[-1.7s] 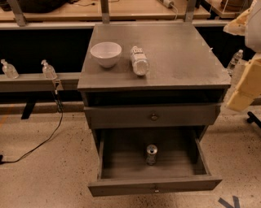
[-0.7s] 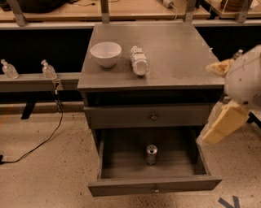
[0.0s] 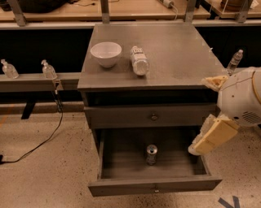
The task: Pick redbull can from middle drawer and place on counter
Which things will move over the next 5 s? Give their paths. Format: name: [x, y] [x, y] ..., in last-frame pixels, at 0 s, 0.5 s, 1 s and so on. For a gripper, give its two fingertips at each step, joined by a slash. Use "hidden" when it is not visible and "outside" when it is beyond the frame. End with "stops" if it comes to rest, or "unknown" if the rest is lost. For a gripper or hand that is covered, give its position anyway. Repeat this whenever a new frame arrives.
robot gripper with yellow fingers: [202, 81]/[190, 152] [190, 91]/[183, 157] [175, 107]/[170, 167] [160, 125]/[155, 178] [154, 137]/[148, 180] [151, 143]/[144, 179] [152, 142]/[144, 180] [154, 139]/[145, 180] [158, 135]/[147, 174] [158, 138]/[147, 169] [157, 141]/[147, 165]

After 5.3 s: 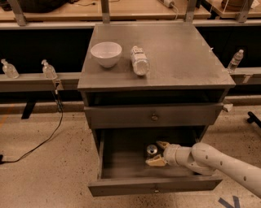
silver Red Bull can: [151, 155] [152, 153] [153, 151] [158, 146] [167, 128] [177, 104] [186, 77] [188, 61] [191, 56] [194, 52] [193, 50]
robot gripper with yellow fingers: [157, 143]/[147, 162] [156, 144]/[148, 156] [157, 141]/[150, 155] [161, 135]/[156, 151] [169, 114]/[166, 133] [179, 89]/[175, 108] [190, 60]/[183, 79] [192, 43]/[184, 61] [195, 41]/[187, 55] [198, 38]/[190, 49] [198, 37]/[189, 48]

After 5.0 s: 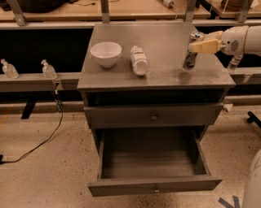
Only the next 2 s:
silver Red Bull can: [193, 50] [190, 54] stops
robot gripper with yellow fingers: [198, 37]/[189, 48] [205, 34]/[189, 53] [207, 33]/[189, 54] [212, 24]/[195, 52] [218, 14]/[200, 51]

